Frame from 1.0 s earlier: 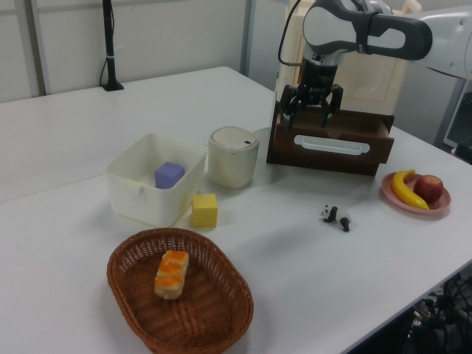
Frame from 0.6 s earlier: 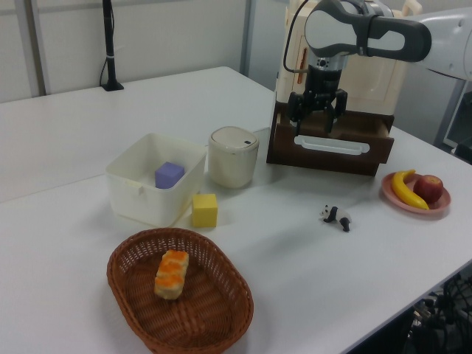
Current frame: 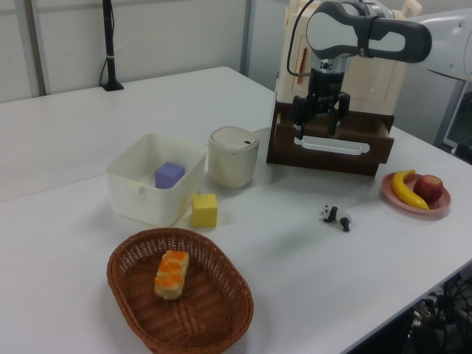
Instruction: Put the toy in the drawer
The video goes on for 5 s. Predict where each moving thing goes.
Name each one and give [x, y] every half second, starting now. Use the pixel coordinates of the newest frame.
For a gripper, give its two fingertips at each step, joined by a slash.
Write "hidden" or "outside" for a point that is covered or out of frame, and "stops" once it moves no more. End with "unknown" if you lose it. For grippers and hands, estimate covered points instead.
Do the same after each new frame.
black and white panda toy: [336, 218] [336, 218] [336, 218] [336, 218] [336, 215] [333, 183] [340, 127] [346, 113] [341, 123] [332, 133] [330, 133]
gripper: [330, 134]/[300, 138] [343, 149]/[321, 156] [349, 173]/[333, 184] [340, 196]/[327, 210] [337, 210]/[329, 221] [334, 181]/[328, 186] [343, 118]/[335, 121] [350, 102]/[340, 104] [345, 120]/[336, 124] [345, 121]/[324, 129] [340, 120]/[314, 126]

